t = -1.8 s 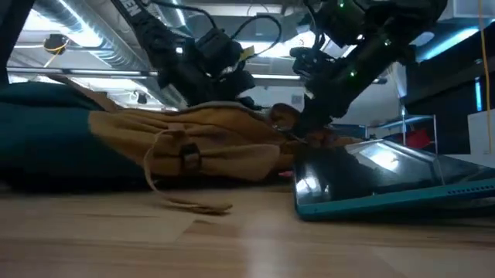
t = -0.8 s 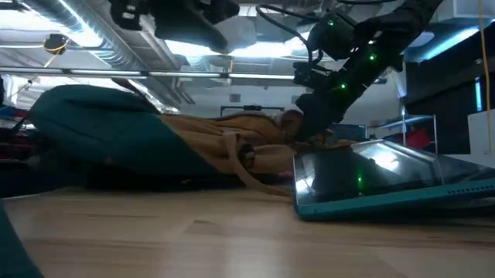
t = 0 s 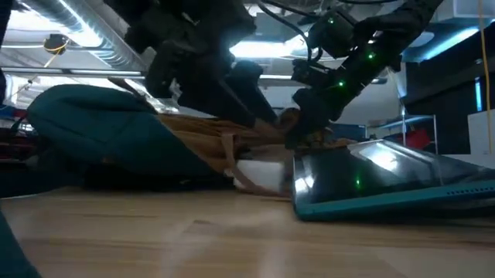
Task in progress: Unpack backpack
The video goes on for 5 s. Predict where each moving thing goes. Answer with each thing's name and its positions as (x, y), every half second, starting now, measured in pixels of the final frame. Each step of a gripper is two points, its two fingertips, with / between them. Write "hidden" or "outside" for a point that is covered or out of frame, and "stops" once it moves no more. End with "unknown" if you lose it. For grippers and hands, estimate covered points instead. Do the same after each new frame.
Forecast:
brown and teal backpack: (183, 141) (183, 141) (201, 147) (215, 149) stops
white wall charger: (259, 176) (252, 179) (249, 181) (249, 181) (249, 181) (249, 181) (249, 181) (234, 180) (214, 180) (202, 179) (201, 179)
teal tablet: (398, 181) (398, 181) (398, 181) (398, 181) (398, 181) (398, 181) (398, 181) (370, 185) (335, 189) (312, 192) (310, 192)
white mesh pouch with pink zipper: (478, 176) (478, 176) (478, 176) (478, 176) (478, 176) (478, 176) (478, 176) (465, 178) (449, 181) (438, 182) (437, 182)
left gripper: (255, 127)/(277, 123) (164, 134)/(198, 133) (136, 152)/(159, 148) (154, 146)/(163, 141) (190, 96)/(196, 91) (213, 71)/(220, 66) (226, 90)/(230, 85) (225, 96)/(229, 91) (222, 96)/(226, 91) (209, 93)/(221, 80) (217, 100)/(234, 84)
right gripper: (287, 146)/(292, 143) (286, 144)/(291, 141) (287, 143)/(291, 140) (285, 143)/(290, 140) (280, 104)/(286, 100) (326, 94)/(331, 90) (379, 118)/(384, 113) (365, 131)/(370, 127) (335, 140)/(341, 136) (301, 143)/(306, 140) (281, 144)/(286, 141)

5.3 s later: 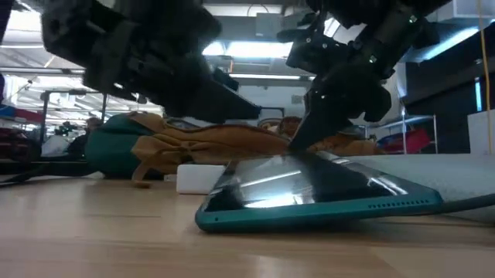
white wall charger: (201, 179) (199, 179) (169, 178) (121, 175) (91, 172) stops
teal tablet: (310, 192) (306, 194) (241, 192) (180, 187) (160, 181) (160, 181) (160, 181) (157, 181) (158, 181) (167, 181) (178, 180)
white mesh pouch with pink zipper: (437, 182) (433, 181) (419, 180) (399, 179) (383, 180) (383, 180) (383, 180) (393, 180) (399, 179) (393, 178) (382, 175)
black USB cable: (450, 206) (437, 195) (391, 190) (314, 194) (243, 204) (250, 209) (251, 210) (266, 214) (289, 214) (296, 209) (303, 204)
left gripper: (255, 118)/(261, 110) (294, 168)/(300, 160) (261, 177)/(266, 171) (214, 177)/(221, 173) (201, 166)/(210, 161) (233, 157)/(244, 148) (246, 166)/(274, 142) (278, 185)/(302, 152) (299, 191)/(319, 155) (299, 190)/(315, 159) (298, 177)/(304, 168)
right gripper: (288, 150)/(294, 148) (292, 152)/(298, 149) (302, 159)/(308, 156) (312, 148)/(317, 145) (328, 122)/(332, 118) (349, 109)/(349, 103) (347, 101)/(345, 96) (327, 88)/(325, 84) (318, 105)/(315, 100) (315, 118)/(312, 113) (319, 123)/(316, 117)

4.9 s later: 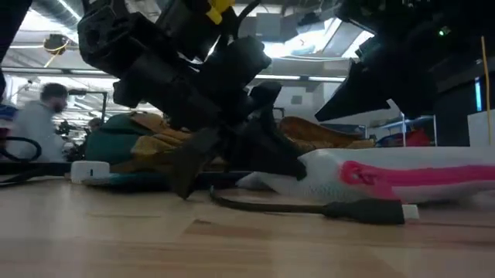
teal tablet: (174, 181) (192, 179) (195, 179) (195, 179) (193, 179) (187, 179) (168, 181) stops
black USB cable: (303, 207) (303, 194) (297, 191) (296, 191) (296, 191) (297, 191) (299, 192) (300, 192) stops
left gripper: (300, 178)/(306, 169) (288, 170)/(292, 163) (285, 164)/(289, 156) (283, 165)/(287, 157) (281, 167)/(285, 159) (279, 167)/(283, 159) (275, 167)/(283, 153) (268, 175)/(284, 143) (285, 175)/(299, 141) (282, 181)/(299, 147) (287, 181)/(308, 147)
right gripper: (318, 121)/(315, 116) (322, 128)/(319, 124) (319, 129)/(316, 124) (309, 143)/(305, 136) (298, 160)/(292, 151) (297, 168)/(292, 160) (304, 173)/(300, 166) (301, 173)/(297, 166) (300, 172)/(295, 165) stops

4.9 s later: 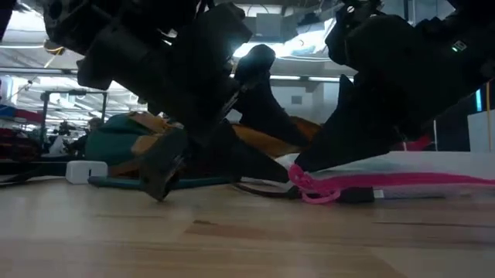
white mesh pouch with pink zipper: (376, 174) (375, 174) (375, 175) (375, 175) (375, 174) (375, 168) (374, 168) (373, 168) (372, 169) (367, 168) (360, 170)
black USB cable: (303, 193) (303, 193) (303, 193) (305, 192) (303, 189) (308, 188) (306, 188) (305, 188) (303, 192) (297, 192) (277, 188)
left gripper: (288, 180)/(309, 146) (282, 185)/(302, 151) (281, 187)/(298, 155) (288, 182)/(299, 159) (282, 162)/(286, 151) (290, 148)/(293, 137) (292, 146)/(295, 137) (292, 146)/(294, 137) (289, 147)/(292, 137) (284, 148)/(288, 136) (269, 161)/(261, 141)
right gripper: (299, 171)/(295, 163) (298, 170)/(293, 162) (292, 158)/(286, 149) (278, 154)/(274, 145) (320, 159)/(315, 148) (326, 178)/(319, 167) (312, 167)/(306, 158) (307, 180)/(302, 171) (305, 187)/(299, 179) (293, 172)/(288, 164) (285, 158)/(279, 150)

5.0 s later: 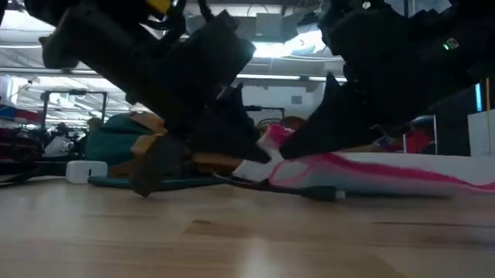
white mesh pouch with pink zipper: (360, 170) (343, 177) (343, 177) (345, 177) (351, 171) (353, 170) (354, 169) (354, 169) (352, 168) (350, 169) (345, 171)
black USB cable: (277, 188) (242, 191) (241, 191) (241, 191) (248, 191) (249, 190) (249, 186) (248, 184) (246, 184) (244, 184) (234, 186)
left gripper: (269, 161)/(261, 141) (207, 175)/(219, 160) (207, 175)/(219, 160) (209, 173)/(220, 157) (244, 152)/(248, 138) (251, 146)/(255, 133) (254, 141)/(258, 128) (254, 140)/(259, 127) (253, 138)/(259, 126) (247, 142)/(253, 129) (219, 159)/(224, 146)
right gripper: (285, 158)/(279, 150) (296, 161)/(291, 153) (308, 175)/(302, 168) (309, 177)/(303, 169) (270, 164)/(264, 153) (268, 173)/(262, 162) (271, 176)/(265, 166) (273, 179)/(268, 170) (272, 177)/(267, 168) (275, 180)/(270, 172) (291, 191)/(286, 183)

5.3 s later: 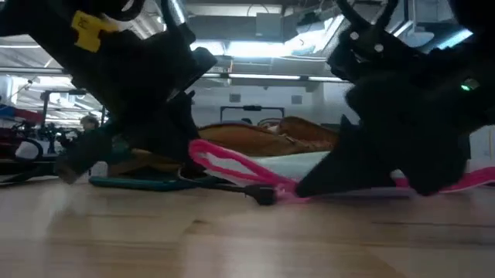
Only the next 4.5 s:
black USB cable: (228, 188) (221, 187) (218, 187) (222, 186) stops
left gripper: (203, 169)/(207, 156) (196, 169)/(199, 158) (195, 169)/(199, 158) (213, 158)/(215, 145) (222, 152)/(225, 139) (222, 152)/(225, 139) (222, 152)/(225, 139) (224, 153)/(230, 134) (227, 153)/(235, 128) (228, 154)/(238, 125)
right gripper: (300, 197)/(295, 190) (351, 179)/(346, 172) (407, 150)/(402, 143) (345, 140)/(340, 133) (268, 152)/(263, 143) (254, 170)/(248, 161) (251, 165)/(245, 157) (254, 161)/(248, 153) (257, 158)/(252, 149) (259, 155)/(254, 147)

